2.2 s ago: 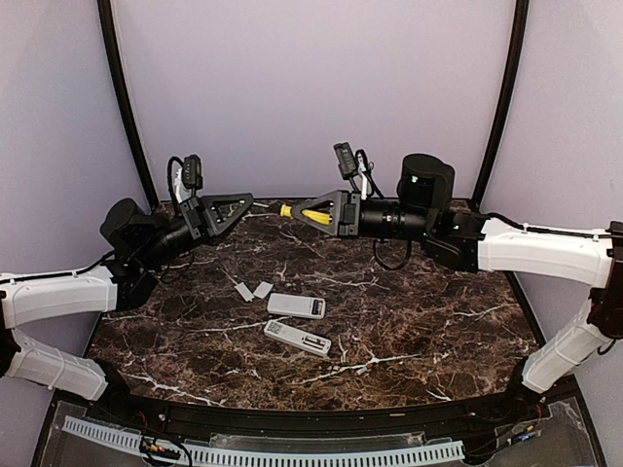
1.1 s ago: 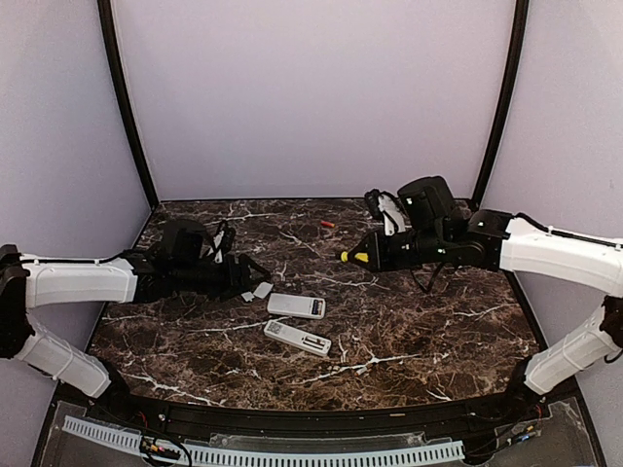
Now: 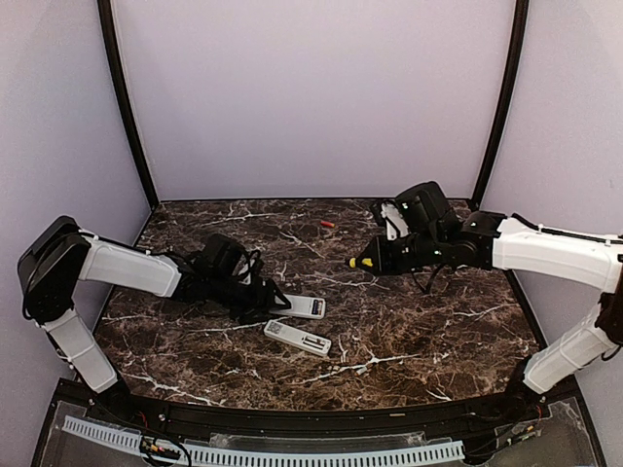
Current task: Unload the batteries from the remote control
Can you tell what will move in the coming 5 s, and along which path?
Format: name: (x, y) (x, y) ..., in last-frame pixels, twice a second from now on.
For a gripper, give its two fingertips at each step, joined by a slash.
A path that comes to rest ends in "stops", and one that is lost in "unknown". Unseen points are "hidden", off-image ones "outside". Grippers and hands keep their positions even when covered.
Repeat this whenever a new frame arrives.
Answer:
yellow-handled screwdriver: (355, 263) (356, 264) (357, 266) (353, 277) (349, 287) (345, 298) (341, 305) (338, 305) stops
robot's left gripper: (271, 317)/(290, 306) (274, 314)/(294, 304) (278, 308)/(299, 299) (286, 300)/(307, 293) (288, 297)/(307, 292) (287, 298)/(300, 295) (290, 299)/(300, 297) stops
robot's right gripper: (358, 262)/(363, 262) (359, 263)/(364, 263) (360, 263)/(365, 263) (363, 267)/(367, 267) (354, 285)/(359, 285) (346, 296)/(350, 297) (343, 305)/(348, 305) (338, 304)/(342, 305) stops

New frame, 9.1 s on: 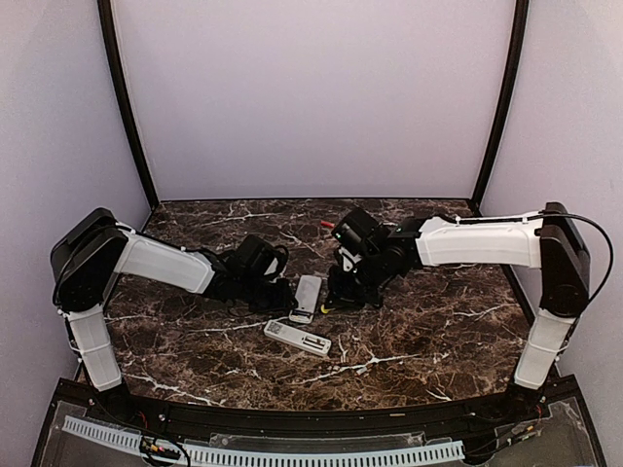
yellow-handled screwdriver: (326, 307) (336, 299) (347, 292) (357, 284) (362, 281) (354, 280) (342, 283) (327, 289) (315, 294) stops
robot's left gripper: (291, 306)/(297, 305) (290, 308)/(298, 307) (280, 290)/(299, 286) (286, 304)/(318, 306) (276, 306)/(309, 316) (266, 304)/(299, 316) (266, 297)/(293, 301) (280, 295)/(295, 291) (280, 303)/(292, 300) stops
robot's right gripper: (327, 306)/(333, 307) (330, 307)/(334, 309) (342, 286)/(347, 286) (358, 277)/(363, 278) (364, 280)/(369, 281) (360, 280)/(365, 281) (344, 279)/(349, 280) (323, 291)/(328, 290) (317, 295)/(322, 294) stops

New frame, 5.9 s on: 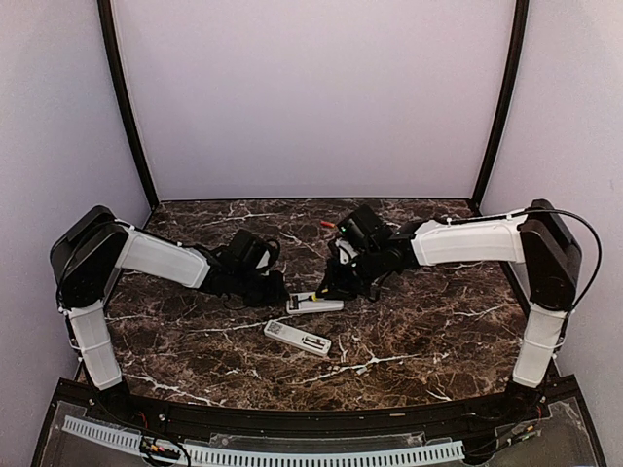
yellow-handled screwdriver: (317, 295) (324, 289) (340, 278) (347, 273) (350, 266) (350, 264) (352, 271) (355, 281) (357, 291) (356, 306) (354, 316)
robot's left gripper: (287, 299)/(289, 298) (288, 298)/(289, 298) (277, 290)/(296, 289) (292, 281)/(310, 280) (294, 287)/(312, 286) (294, 286)/(312, 285) (298, 294)/(313, 292) (309, 316)/(325, 315) (296, 309)/(317, 308) (298, 303)/(314, 301) (301, 308)/(314, 307)
robot's right gripper: (318, 296)/(322, 297) (317, 285)/(321, 286) (341, 278)/(346, 279) (349, 272)/(354, 272) (350, 267)/(355, 267) (352, 263)/(357, 264) (352, 263)/(357, 264) (353, 265)/(358, 266) (358, 290)/(363, 290) (357, 313)/(362, 313) (354, 315)/(359, 314)

